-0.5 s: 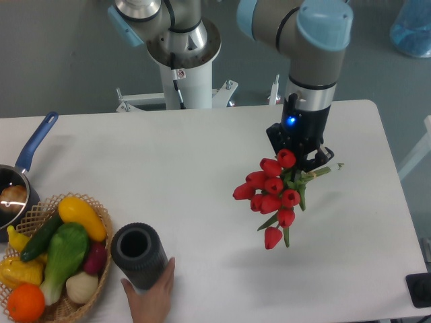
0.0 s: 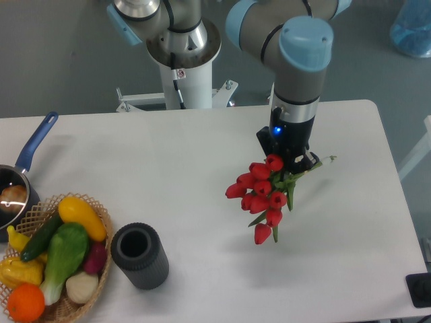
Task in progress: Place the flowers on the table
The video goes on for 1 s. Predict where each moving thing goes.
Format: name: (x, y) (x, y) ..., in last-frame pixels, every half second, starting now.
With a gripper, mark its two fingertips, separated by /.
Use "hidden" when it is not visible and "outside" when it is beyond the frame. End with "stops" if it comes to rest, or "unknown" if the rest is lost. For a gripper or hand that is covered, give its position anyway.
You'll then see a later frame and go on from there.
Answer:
red tulip bouquet: (268, 194) (253, 196) (239, 210)
robot gripper: (281, 175)/(290, 182) (268, 178)/(277, 185) (252, 164)/(272, 182)

